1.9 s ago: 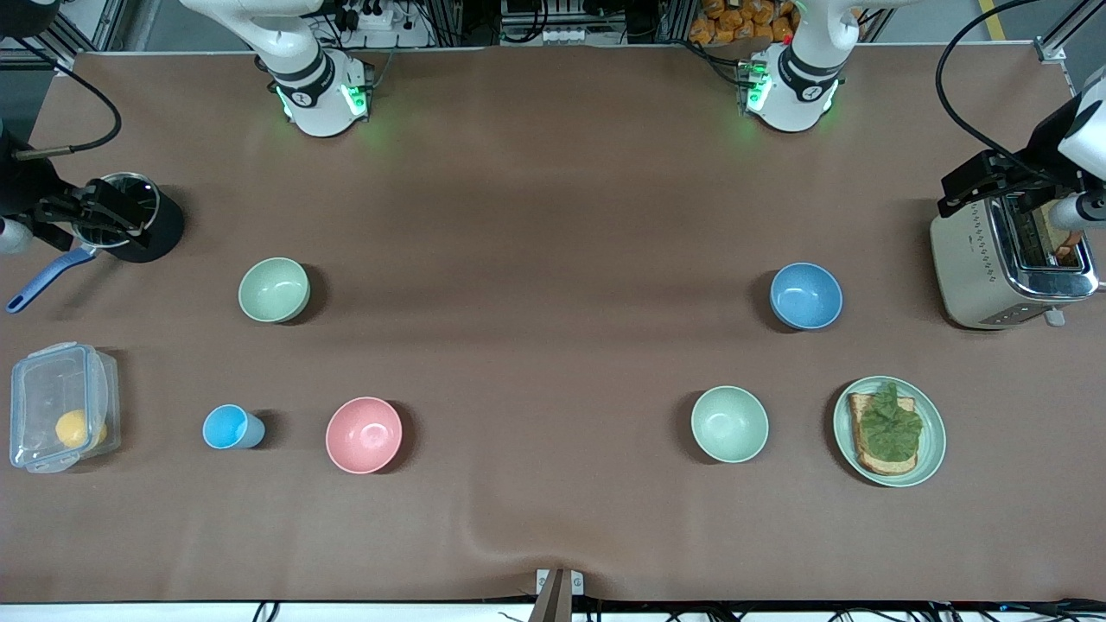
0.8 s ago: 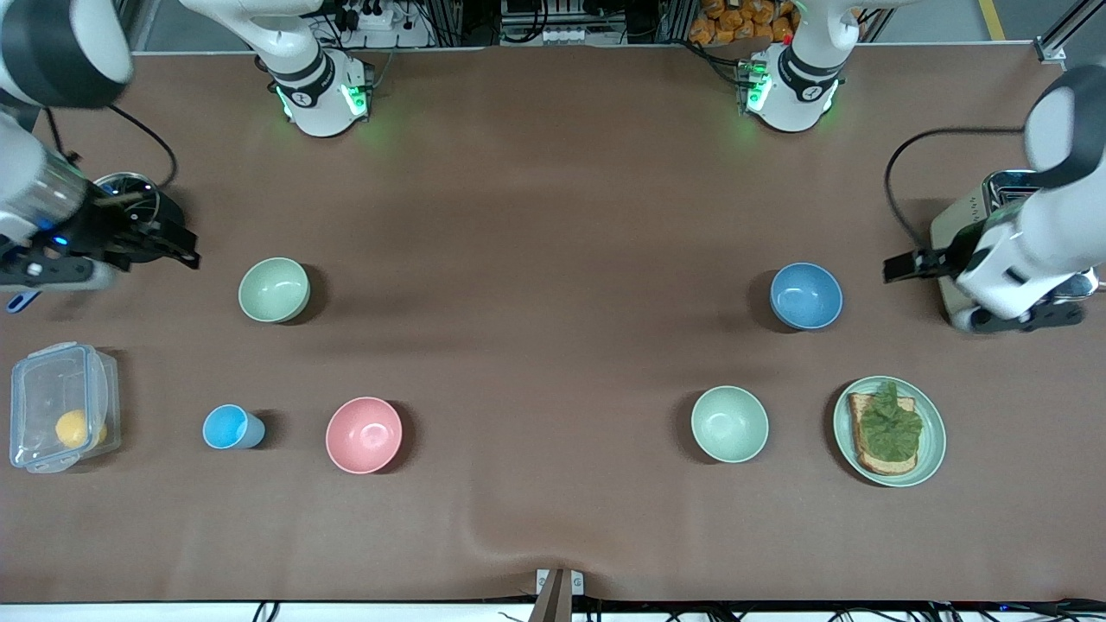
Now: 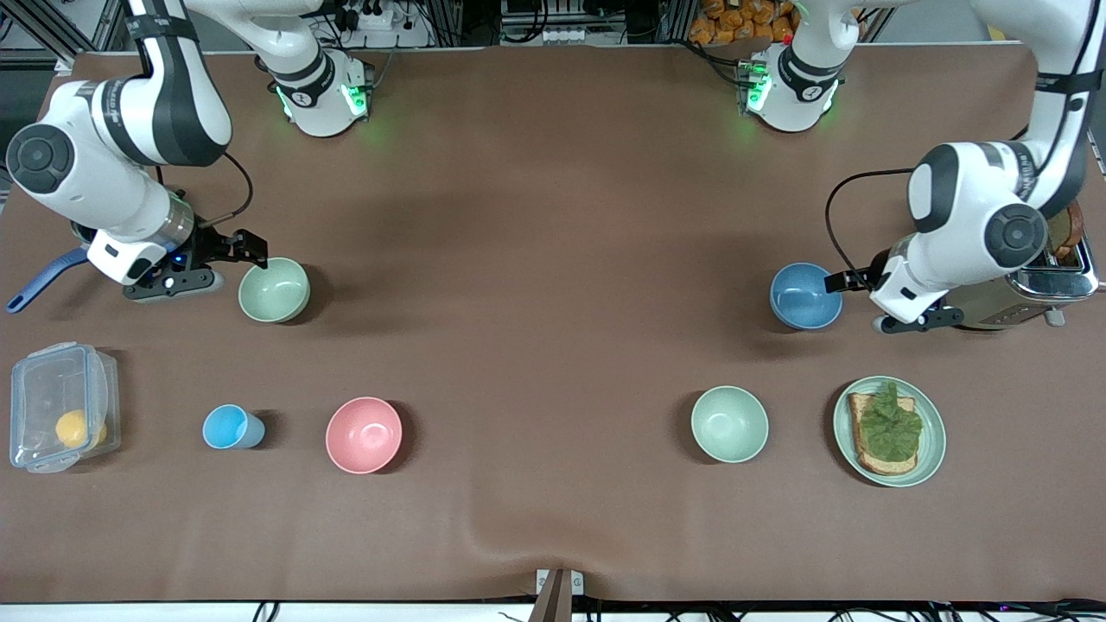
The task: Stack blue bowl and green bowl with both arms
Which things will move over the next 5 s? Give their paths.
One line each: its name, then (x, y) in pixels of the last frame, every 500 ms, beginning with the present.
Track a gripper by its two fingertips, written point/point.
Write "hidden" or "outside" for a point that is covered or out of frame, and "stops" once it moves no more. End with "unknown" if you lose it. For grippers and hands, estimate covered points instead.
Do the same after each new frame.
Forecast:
green bowl: (275, 290) (275, 290) (275, 290) (276, 290) (285, 282) (301, 275) (339, 273) (440, 268) (515, 261) (556, 262) (572, 268)
blue bowl: (805, 295) (805, 295) (805, 295) (805, 295) (805, 295) (804, 300) (810, 314) (813, 317) (800, 318) (800, 319) (790, 320)
robot's left gripper: (831, 289)/(878, 282) (816, 288)/(861, 282) (813, 291)/(852, 285) (816, 293)/(847, 288) (825, 293)/(837, 291) (832, 298)/(835, 297) (841, 311)/(843, 310) (854, 314)/(857, 314) (834, 314)/(837, 313) (834, 315)/(837, 314) (825, 316)/(828, 316)
robot's right gripper: (211, 274)/(262, 265) (216, 276)/(263, 267) (217, 287)/(258, 277) (239, 289)/(265, 284) (254, 289)/(257, 289) (274, 279)/(277, 279) (313, 269)/(315, 269) (414, 257)/(416, 258) (492, 250)/(494, 251) (536, 251)/(537, 252) (550, 256)/(551, 257)

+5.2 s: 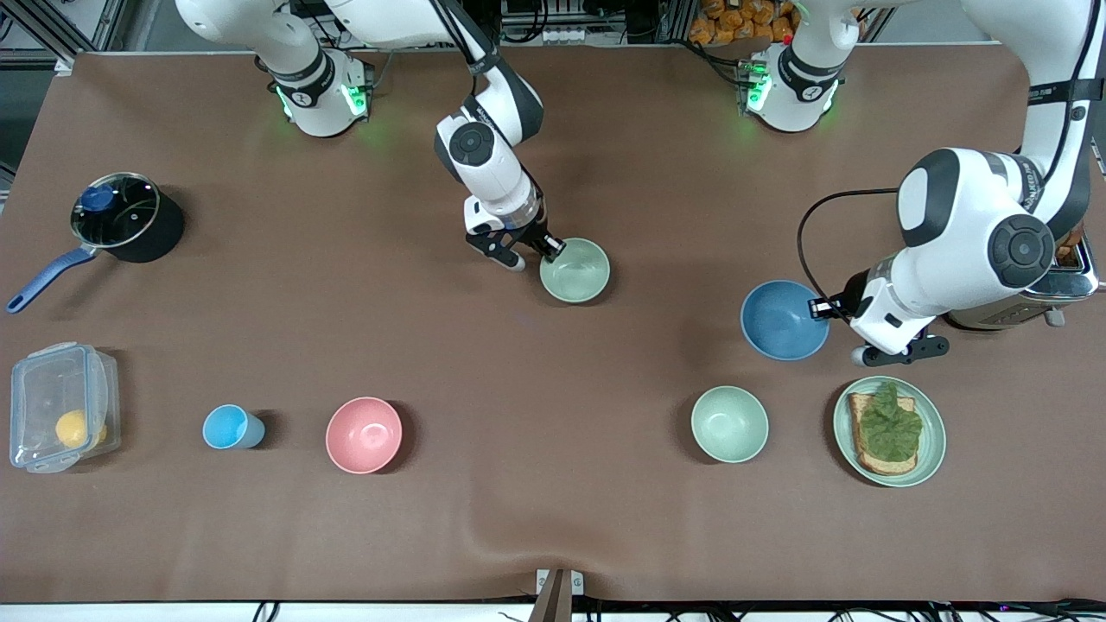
blue bowl: (785, 320) (763, 319) (730, 312) (698, 305) (662, 297) (627, 281) (608, 275) (590, 270) (574, 266) stops
robot's left gripper: (817, 315)/(820, 315) (797, 314)/(799, 313) (767, 307)/(769, 306) (729, 295)/(732, 294) (693, 286)/(695, 285) (656, 270)/(658, 269) (630, 256)/(632, 255) (612, 253)/(614, 252) (600, 254)/(602, 253) (600, 254)/(602, 253) (592, 258)/(611, 250)
robot's right gripper: (549, 258)/(553, 260) (538, 254)/(563, 269) (526, 244)/(551, 274) (510, 251)/(526, 288) (515, 259)/(524, 298) (527, 261)/(534, 300) stops

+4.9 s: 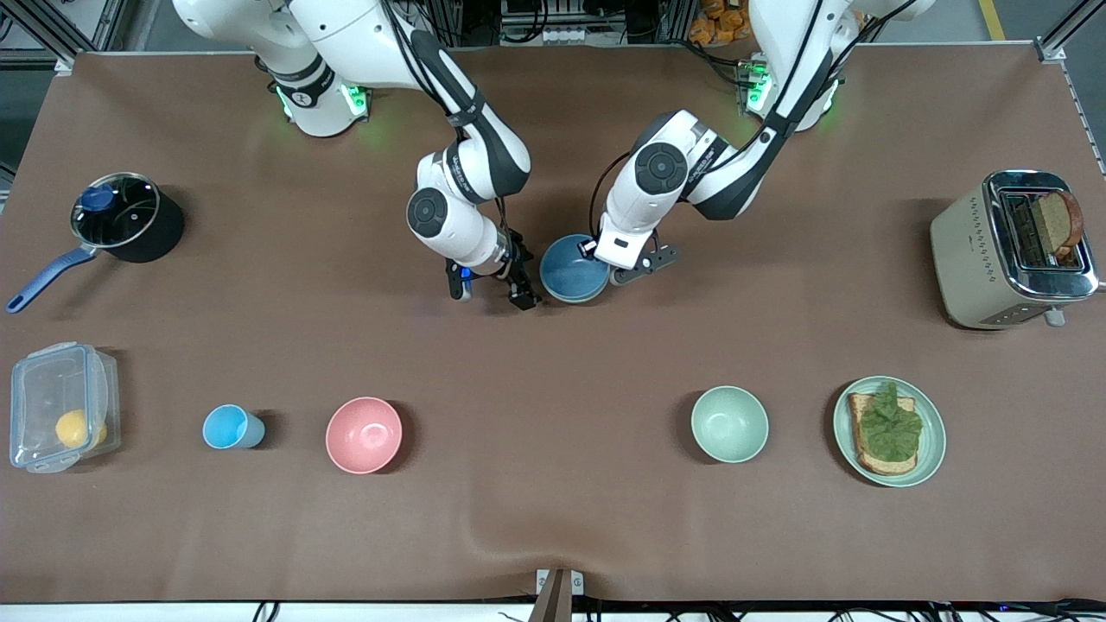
robot's left gripper: (595, 257)/(607, 252) (581, 268)/(619, 251) (644, 280)/(689, 256) (737, 294)/(788, 271) (814, 285)/(872, 267) (891, 276)/(957, 267) (913, 252)/(981, 242) (925, 244)/(994, 235) (932, 233)/(1003, 228) (941, 232)/(1013, 227) (934, 225)/(1007, 221)
robot's right gripper: (530, 260)/(538, 300) (525, 260)/(535, 298) (482, 250)/(498, 288) (380, 228)/(404, 268) (309, 218)/(341, 259) (223, 227)/(262, 263) (157, 241)/(204, 271) (95, 238)/(153, 249) (61, 246)/(124, 251) (52, 236)/(118, 240) (58, 236)/(125, 239)

